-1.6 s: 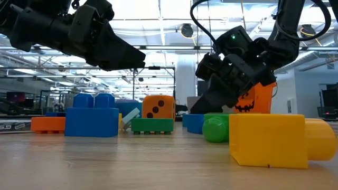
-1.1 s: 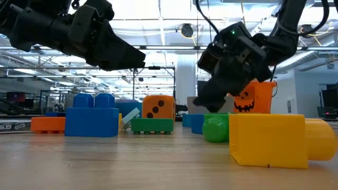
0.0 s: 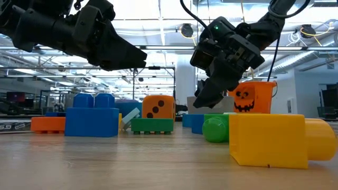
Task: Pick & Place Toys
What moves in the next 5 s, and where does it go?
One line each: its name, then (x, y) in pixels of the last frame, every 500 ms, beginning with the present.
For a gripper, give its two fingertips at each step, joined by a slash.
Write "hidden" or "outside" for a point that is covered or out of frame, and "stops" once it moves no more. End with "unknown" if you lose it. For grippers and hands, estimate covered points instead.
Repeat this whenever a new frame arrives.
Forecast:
small blue block: (202, 124) (203, 124) (204, 124) hidden hidden hidden (175, 51) (170, 36) (167, 17) (167, 18) (168, 20)
robot's left gripper: (146, 64)/(147, 56) (147, 63)/(147, 56) (147, 63)/(147, 55) (147, 63)/(147, 55) (147, 63)/(147, 56) (147, 63)/(147, 56) (156, 37)/(156, 39) (176, 20)/(177, 28) (173, 22)/(175, 32) (173, 23)/(174, 29) (173, 23)/(175, 28)
robot's right gripper: (200, 95)/(195, 103) (198, 99)/(193, 107) (205, 107)/(199, 114) (215, 110)/(209, 118) (216, 109)/(216, 110) (208, 104)/(208, 104) (190, 49)/(190, 49) (179, 28)/(179, 28) (177, 14)/(177, 14) (176, 15)/(176, 15) (178, 20)/(177, 22)

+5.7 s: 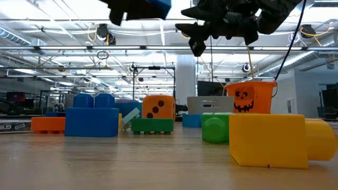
small blue block: (158, 6) (111, 13) (94, 53) (91, 84) hidden hidden hidden hidden hidden hidden hidden
robot's left gripper: (162, 9)/(164, 14) (117, 20)/(117, 23) (95, 59)/(97, 60) (90, 90)/(92, 91) (83, 105)/(85, 105) (82, 107)/(84, 107) (83, 107)/(85, 107) (86, 101)/(89, 100) (142, 59)/(143, 52) (160, 20)/(156, 7) outside
robot's right gripper: (182, 11)/(177, 23) (186, 18)/(180, 30) (187, 37)/(183, 47) (198, 44)/(192, 54) (198, 53)/(194, 62) stops

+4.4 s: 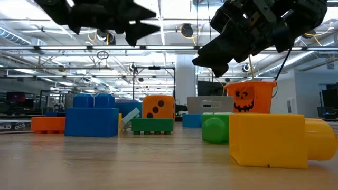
robot's left gripper: (160, 27)/(156, 14) (159, 3)/outside outside outside outside outside outside outside (137, 20)/(131, 10) (150, 49)/(145, 46) (117, 73)/(102, 67)
robot's right gripper: (197, 52)/(193, 61) (197, 52)/(193, 61) (197, 52)/(193, 61) (197, 52)/(193, 61) (197, 52)/(193, 61) (197, 52)/(193, 61) (197, 52)/(193, 61) (194, 44)/(190, 53) (193, 41)/(189, 50) (198, 3)/(190, 14) (212, 2)/(199, 15)

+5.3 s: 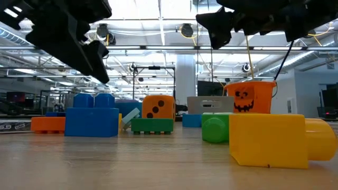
large blue two-stud block: (92, 116) (92, 116) (92, 116) (95, 116) (93, 66) (96, 65) (90, 77) (80, 103) (85, 109) (86, 112) (86, 112)
robot's left gripper: (108, 81)/(92, 74) (114, 103)/(100, 100) (107, 120)/(91, 120) (105, 120)/(96, 120) (104, 72)/(95, 68) (102, 57)/(102, 57) (95, 75)/(97, 76) (80, 98)/(85, 99) (85, 99)/(91, 99) (100, 87)/(106, 86) (130, 54)/(130, 47)
robot's right gripper: outside/(196, 18) (213, 10)/(196, 28) (213, 12)/(196, 29) stops

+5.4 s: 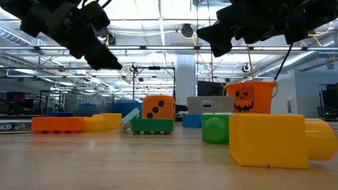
pale grey flat brick: (130, 118) (130, 118) (130, 118) (130, 118) (130, 118) (130, 118) (132, 118) (135, 119) (138, 123) stops
green flat brick: (152, 126) (152, 126) (152, 126) (152, 126) (152, 126) (152, 126) (153, 126) (157, 126) (166, 126) (169, 126) (169, 126)
orange flat brick: (58, 125) (58, 125) (58, 125) (58, 125) (58, 125) (58, 125) (60, 125) (63, 125) stops
robot's left gripper: (123, 68)/(118, 62) (130, 87)/(125, 86) (131, 96)/(120, 101) (128, 97)/(116, 106) (131, 95)/(113, 108) (135, 94)/(115, 109) (144, 104)/(126, 122) (147, 112)/(131, 128) (145, 115)/(139, 121) (147, 113)/(146, 114) (151, 110)/(143, 117)
robot's right gripper: (214, 14)/(198, 32) (217, 23)/(200, 40) (216, 22)/(200, 39) (216, 22)/(200, 39) (216, 22)/(200, 39) (216, 22)/(200, 39) (216, 22)/(199, 40) (215, 27)/(199, 43) (213, 30)/(198, 45) stops

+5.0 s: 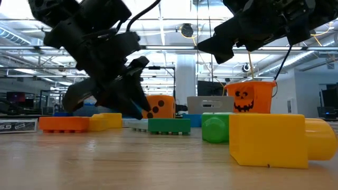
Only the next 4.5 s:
pale grey flat brick: (139, 125) (139, 125) (135, 126) (134, 126) (138, 88) (137, 27) (117, 61) (105, 83) (99, 98) (99, 102)
robot's left gripper: (151, 110)/(143, 117) (157, 104)/(145, 110) (156, 125)/(143, 132) (148, 131)/(137, 135) (148, 89)/(142, 89) (146, 27)/(143, 26) (121, 67)/(122, 67) (105, 89)/(106, 90) (101, 99)/(103, 100) (102, 99)/(104, 99)
robot's right gripper: (213, 30)/(198, 45) (214, 32)/(200, 48) (215, 33)/(200, 48) (214, 33)/(200, 48) (214, 32)/(198, 45) (210, 23)/(195, 36) (211, 25)/(196, 38) stops

